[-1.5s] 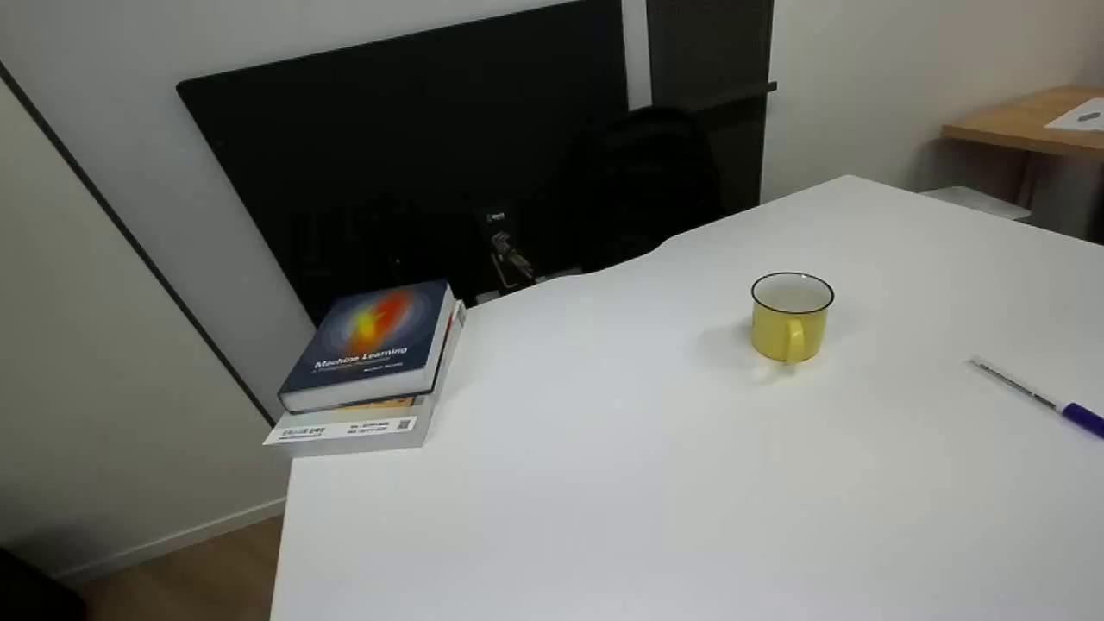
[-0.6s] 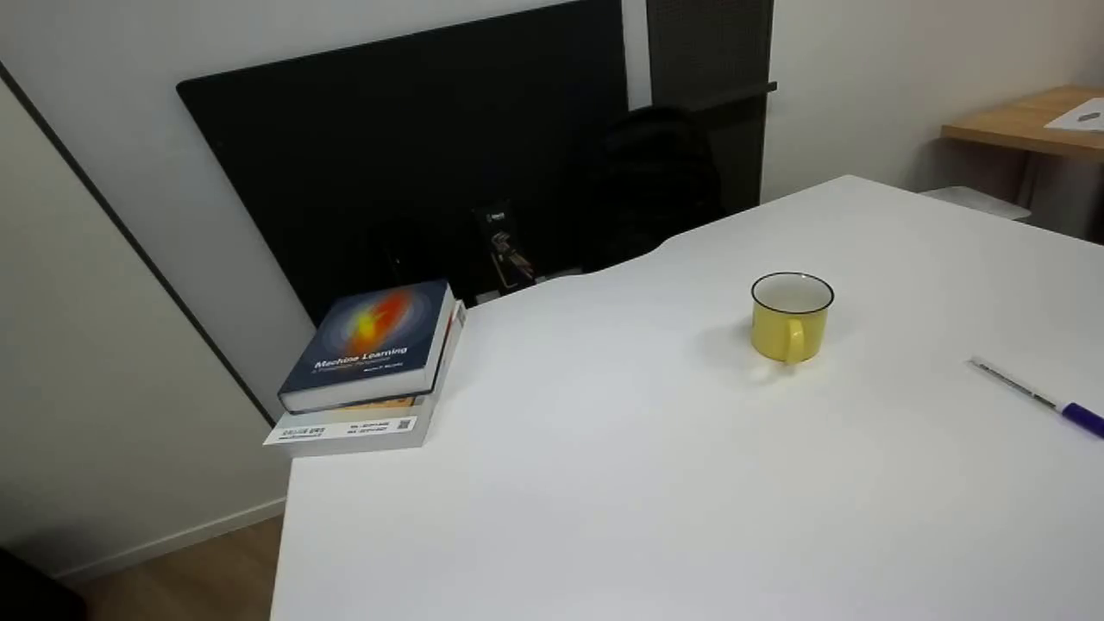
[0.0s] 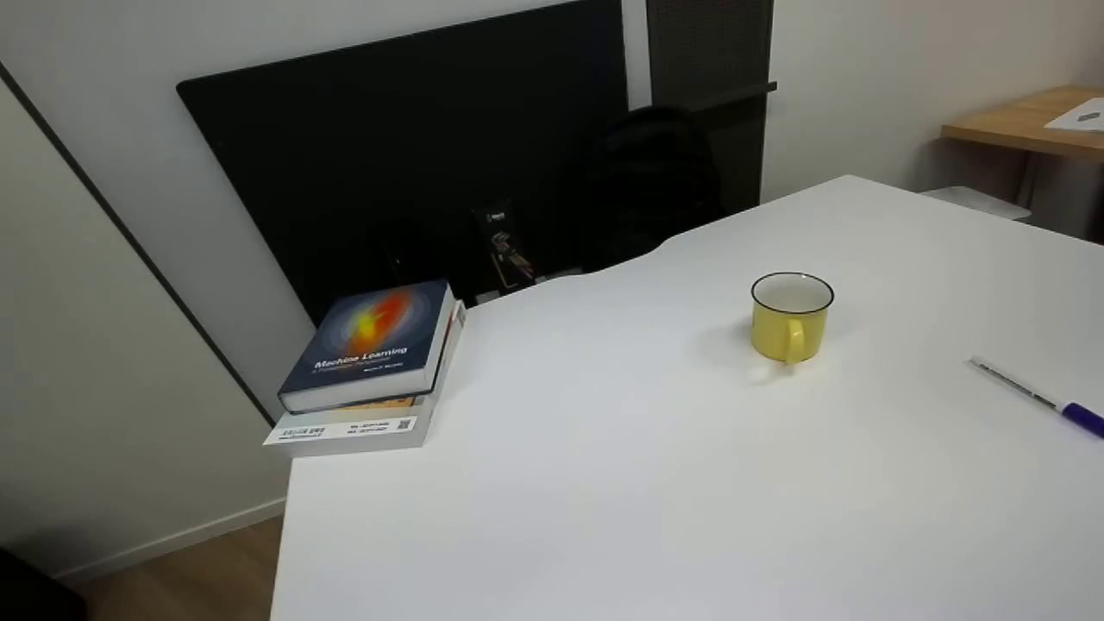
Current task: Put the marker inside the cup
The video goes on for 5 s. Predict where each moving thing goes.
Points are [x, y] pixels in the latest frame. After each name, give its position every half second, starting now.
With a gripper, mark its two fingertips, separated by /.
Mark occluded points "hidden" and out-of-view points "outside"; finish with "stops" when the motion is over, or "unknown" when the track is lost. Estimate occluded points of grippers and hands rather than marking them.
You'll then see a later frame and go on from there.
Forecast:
gripper: outside outside outside outside outside outside outside/[1077, 219] [1099, 258]/[1032, 272] [1071, 286]/[997, 297] [1084, 307]/[1004, 320] [1092, 326]/[1012, 342]

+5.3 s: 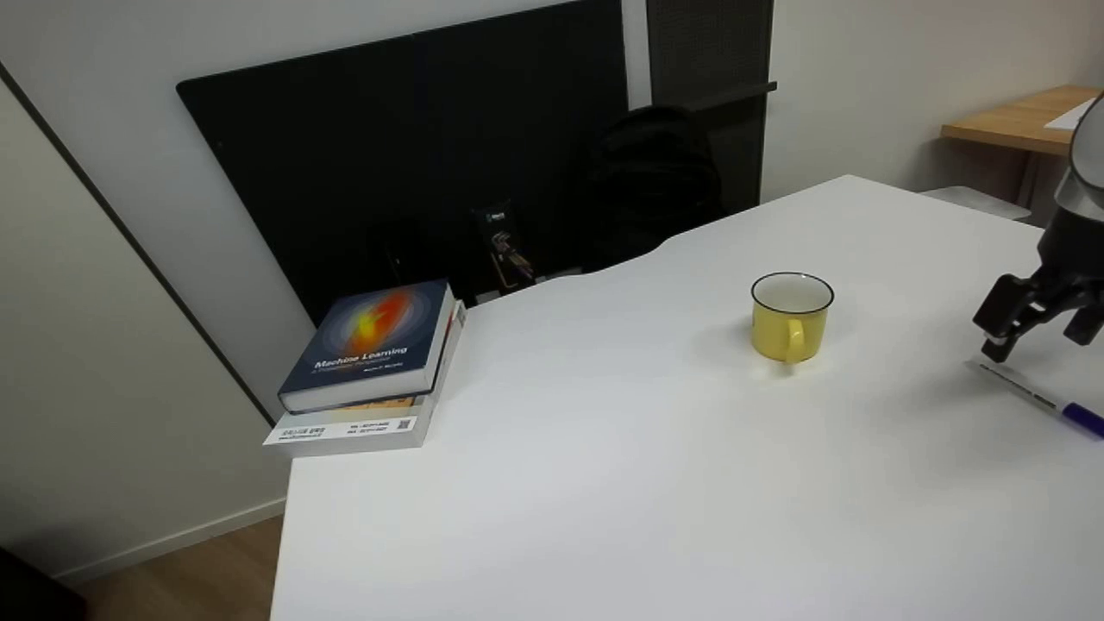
white marker with purple cap: [1040, 397] [1040, 397] [1040, 397] [1040, 397] [1040, 397] [1040, 397] [1040, 397] [1040, 397] [1054, 398] [1048, 372] [1039, 341]
gripper: [1077, 337]/[1000, 354] [1079, 333]/[1006, 351] [1079, 333]/[1008, 350] [1079, 334]/[1007, 352] [1077, 336]/[1005, 355] [1072, 339]/[1001, 358] [1071, 349]/[1000, 367] [1064, 357]/[1000, 374] [1045, 362]/[1016, 369] [1054, 352]/[1040, 356] [1026, 311]/[1011, 314]

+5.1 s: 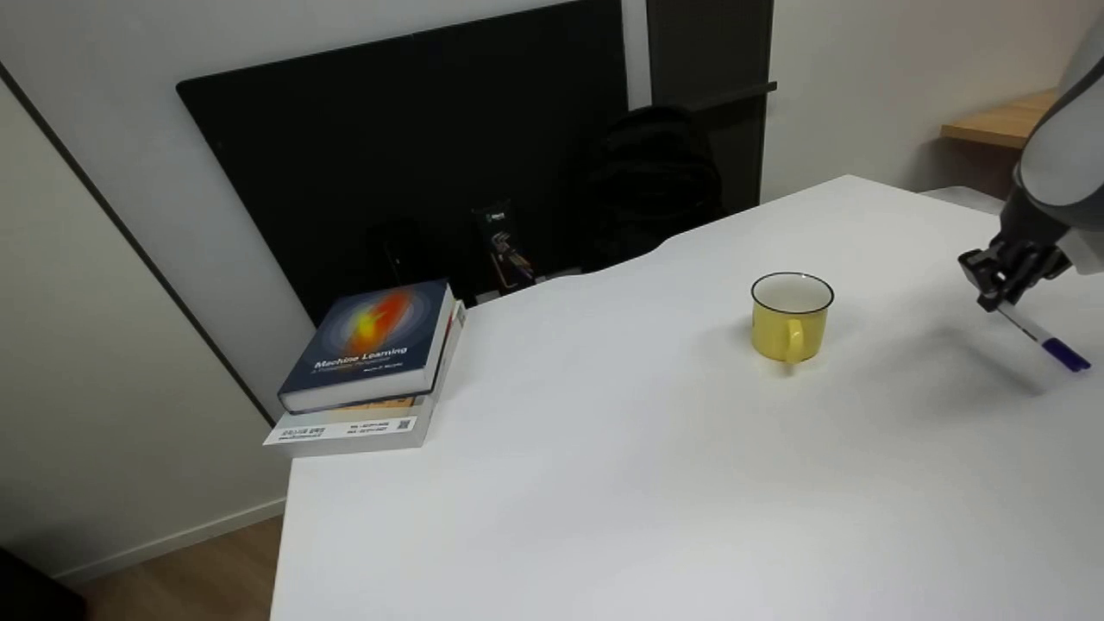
white marker with purple cap: [1037, 333] [974, 283] [937, 247] [877, 203] [813, 154] [799, 157] [808, 196] [798, 211] [789, 227] [782, 248] [775, 268]
gripper: [1006, 301]/[992, 304] [941, 250]/[929, 254] [914, 217]/[902, 221] [865, 173]/[853, 176] [797, 103]/[785, 104] [790, 111]/[777, 111] [805, 166]/[793, 166] [797, 176]/[785, 176] [784, 197]/[773, 197] [764, 221]/[753, 222] [758, 232]/[747, 233]

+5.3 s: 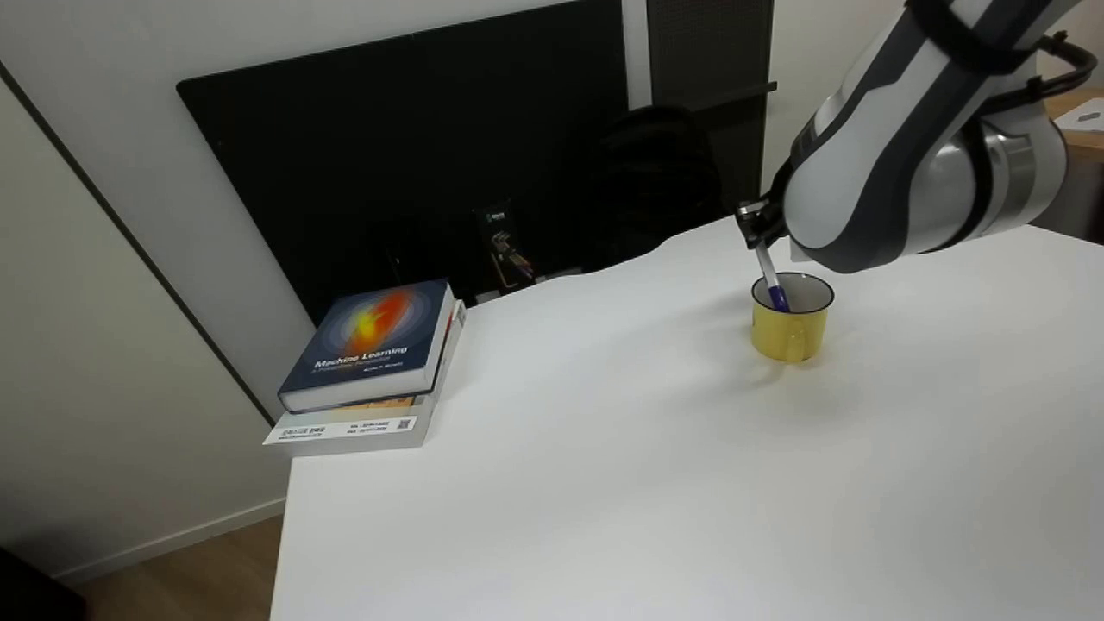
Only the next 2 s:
white marker with purple cap: [771, 279] [778, 288] [785, 305] stops
gripper: [763, 242]/[752, 243] [772, 251]/[760, 252] [804, 273]/[760, 279] [826, 264]/[764, 272] [836, 256]/[772, 266]

